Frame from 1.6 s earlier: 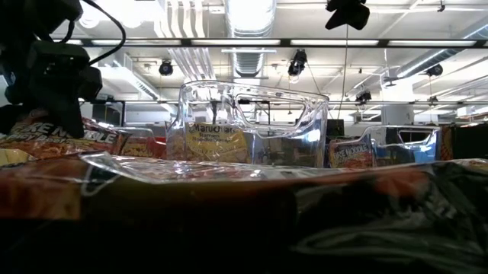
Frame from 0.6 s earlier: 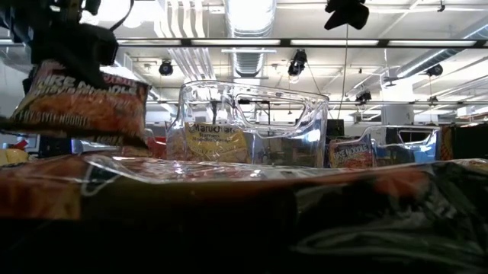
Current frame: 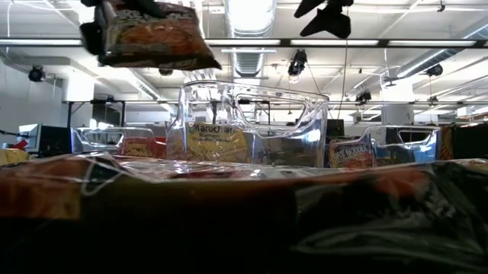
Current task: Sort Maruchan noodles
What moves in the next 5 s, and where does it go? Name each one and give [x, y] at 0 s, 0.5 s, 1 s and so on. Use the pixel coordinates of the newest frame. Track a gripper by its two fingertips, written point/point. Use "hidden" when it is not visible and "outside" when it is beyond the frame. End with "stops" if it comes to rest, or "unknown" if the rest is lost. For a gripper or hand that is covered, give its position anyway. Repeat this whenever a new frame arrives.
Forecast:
black Fire Noodle packet: [155, 37] [189, 41] [221, 45] [248, 46] [272, 41] [272, 44] [271, 45] [272, 41] [274, 35] [276, 35] [278, 34]
robot's left gripper: [161, 33]/[163, 23] [192, 38]/[194, 29] [216, 45]/[217, 36] [248, 41]/[249, 31] [267, 36]/[269, 26] [268, 40]/[270, 30] [265, 45]/[267, 34] [266, 37]/[268, 26] [269, 32]/[271, 21] [272, 34]/[274, 24] [274, 30]/[275, 19]
robot's right gripper: [296, 27]/[301, 41] [283, 30]/[290, 46] [266, 33]/[275, 49] [270, 19]/[279, 38] [307, 38]/[317, 54] [291, 34]/[296, 49] [291, 3]/[287, 24] [291, 2]/[286, 23] [286, 13]/[282, 36] [284, 11]/[280, 37] [284, 17]/[282, 31]

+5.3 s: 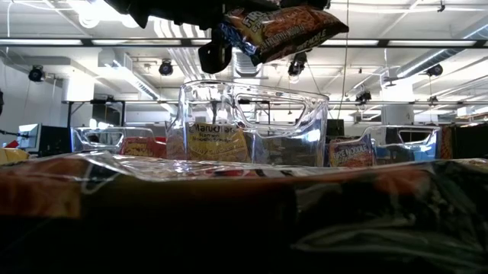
black Fire Noodle packet: [281, 33] [295, 35] [317, 55] [339, 74] [349, 93] [342, 110] [345, 128] [347, 146] [353, 150] [359, 153] [362, 155]
clear plastic bin: [385, 152] [385, 152] [385, 152] [385, 152] [385, 152] [385, 152] [384, 152] [384, 152] [377, 152] [373, 152] [373, 152]
robot's left gripper: [273, 30]/[276, 16] [272, 41]/[277, 9] [271, 44]/[277, 14] [271, 32]/outside [268, 30]/outside [265, 34]/[267, 6] [262, 40]/[264, 14] [261, 42]/[264, 16] stops
robot's right gripper: [284, 17]/[282, 29] [299, 20]/[298, 32] [334, 50]/[334, 58] [336, 69]/[338, 72] [346, 88]/[348, 89] [339, 108]/[340, 109] [342, 127]/[343, 129] [344, 141]/[345, 143] [345, 143]/[348, 144] [355, 146]/[359, 147] [353, 132]/[358, 132]

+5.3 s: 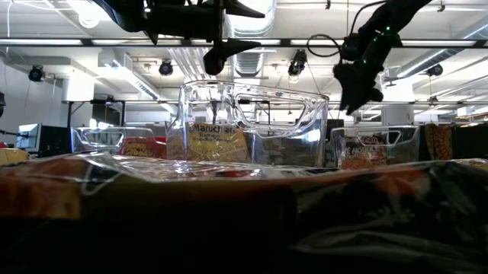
black Fire Noodle packet: [244, 221] [244, 221] [244, 221] [244, 221] [244, 221] [244, 221] [244, 221] [246, 221] [252, 219] [335, 213] [368, 214]
robot's left gripper: [260, 44]/[264, 19] [256, 60]/[261, 35] [260, 41]/[261, 8] [258, 25]/outside outside [168, 30]/outside [90, 80]/outside [57, 182]/[150, 62] [79, 207]/[165, 124] outside/[302, 161] [251, 231]/[331, 155]
robot's right gripper: [340, 116]/[346, 120] [317, 86]/[321, 94] [318, 64]/[323, 75] [340, 43]/[347, 59] outside/[386, 13] outside/[420, 31] [390, 14]/[400, 51] [400, 49]/[411, 88] [435, 72]/[448, 123] [483, 94]/outside outside

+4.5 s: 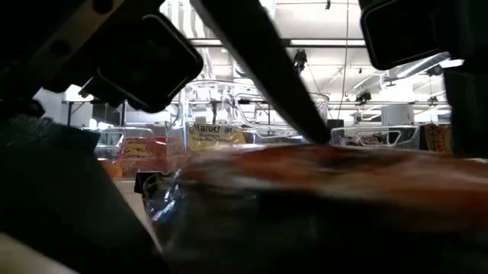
black Fire Noodle packet: [335, 213] [368, 214] [378, 215] [371, 217] [348, 218] [325, 218] [335, 215] [354, 207] [363, 190] [372, 174] [378, 167]
robot's left gripper: outside/[302, 161] [251, 231]/[331, 155] [255, 235]/[329, 166] [247, 254]/[298, 212] outside/[245, 248] [203, 233]/[237, 208] [236, 170]/[265, 144] [223, 172]/[250, 149] [234, 166]/[261, 144] [233, 208]/[262, 187] [213, 229]/[242, 211]
robot's right gripper: [483, 94]/outside outside outside outside outside outside outside outside outside outside outside

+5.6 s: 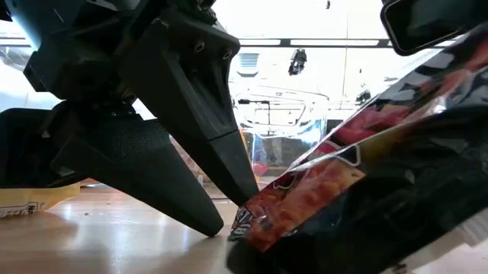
black Fire Noodle packet: [381, 179] [376, 190] [374, 185] [375, 183] [388, 162] [413, 93] [421, 37] [394, 40] [382, 61] [377, 89] [372, 118]
robot's left gripper: [216, 228]/[245, 210] [226, 229]/[254, 212] [224, 233]/[253, 216] [227, 223]/[255, 205] [229, 216]/[262, 192] [216, 222]/[267, 187] [240, 214]/[287, 183] [243, 146]/[281, 124] [151, 83]/[173, 77] [189, 17]/[206, 10] [188, 12]/[200, 10]
robot's right gripper: [419, 65]/[447, 128] [386, 121]/[422, 184] [370, 132]/[394, 173] [383, 141]/[397, 167] [418, 147]/[429, 173] [458, 108]/[463, 124] [459, 23]/[460, 38] [386, 31]/[388, 39] [385, 50]/[387, 53] [378, 80]/[379, 79] [373, 109]/[371, 108]

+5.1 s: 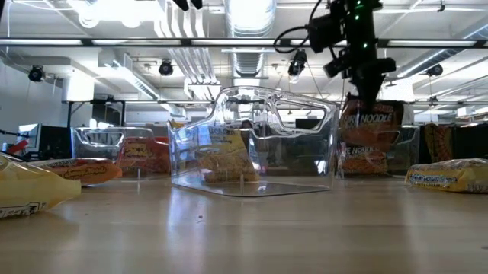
black Fire Noodle packet: [371, 123] [368, 145] [367, 153] stops
yellow Maruchan ramen packet: [224, 155] [224, 155] [224, 155] [224, 155] [224, 155] [224, 155] [225, 155] [226, 155] [230, 159] [243, 172] [244, 172]
yellow Maruchan ramen packet: [23, 185] [23, 185] [23, 185] [23, 185] [23, 185] [23, 185] [23, 185] [24, 185] [25, 186] [32, 187] [65, 192]
robot's left gripper: [187, 11]/[198, 10] [176, 26]/[185, 28] [179, 33]/[189, 33] [178, 44]/[188, 45] [188, 83]/[195, 76] [122, 101]/[131, 93] [69, 104]/[84, 90] outside outside outside [1, 188]/[17, 174]
robot's right gripper: [369, 115]/[367, 114] [364, 133]/[362, 133] [366, 143]/[363, 141] [352, 127]/[350, 124] [306, 90]/[309, 95] [289, 81]/[292, 88] [245, 52]/[248, 63] [191, 8]/[196, 31] outside/[137, 26] outside outside

